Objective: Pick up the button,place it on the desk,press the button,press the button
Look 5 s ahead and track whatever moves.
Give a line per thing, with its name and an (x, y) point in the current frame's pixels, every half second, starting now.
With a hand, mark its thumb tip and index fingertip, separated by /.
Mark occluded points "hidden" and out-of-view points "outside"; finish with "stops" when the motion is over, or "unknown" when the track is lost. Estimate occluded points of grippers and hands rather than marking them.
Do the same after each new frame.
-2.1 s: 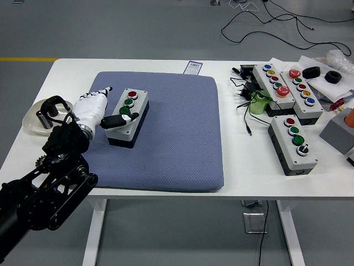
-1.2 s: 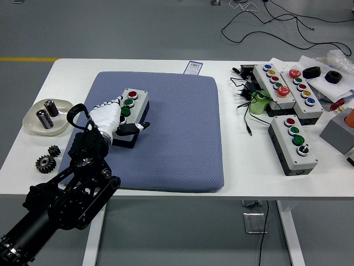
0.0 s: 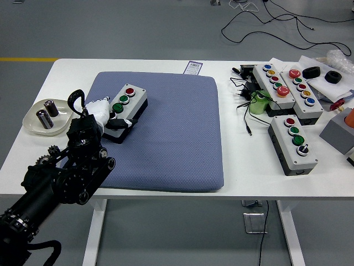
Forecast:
grey four-button control box: (123, 113) (125, 113) (125, 113) (143, 113) (158, 119) (164, 124) (168, 132) (168, 143) (165, 145) stops
white and black robot hand: (137, 121)/(110, 99) (137, 120)/(111, 101) (136, 118)/(111, 102) (152, 119)/(128, 100) (164, 128)/(145, 104) (166, 135)/(152, 106) (168, 143)/(158, 112) (167, 153)/(163, 122) (164, 144)/(160, 115) (162, 99)/(156, 60) (160, 61)/(146, 40)

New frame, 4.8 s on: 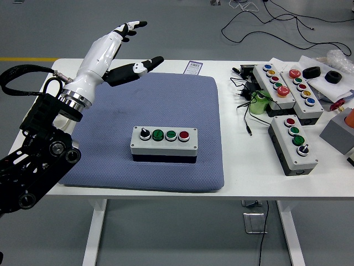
white and black robot hand: (163, 59)/(146, 23) (159, 71)/(149, 65) (172, 105)/(163, 102) (180, 131)/(174, 130) (178, 138)/(171, 134) (182, 131)/(174, 128) (190, 133)/(182, 130) (194, 139)/(185, 135) (192, 141)/(182, 136) (164, 84)/(159, 79) (101, 47)/(106, 46)

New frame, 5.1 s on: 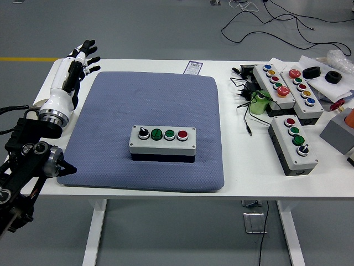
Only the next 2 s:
white and black robot hand: (87, 42)/(94, 42) (82, 48)/(88, 49) (82, 53)/(89, 55) stops

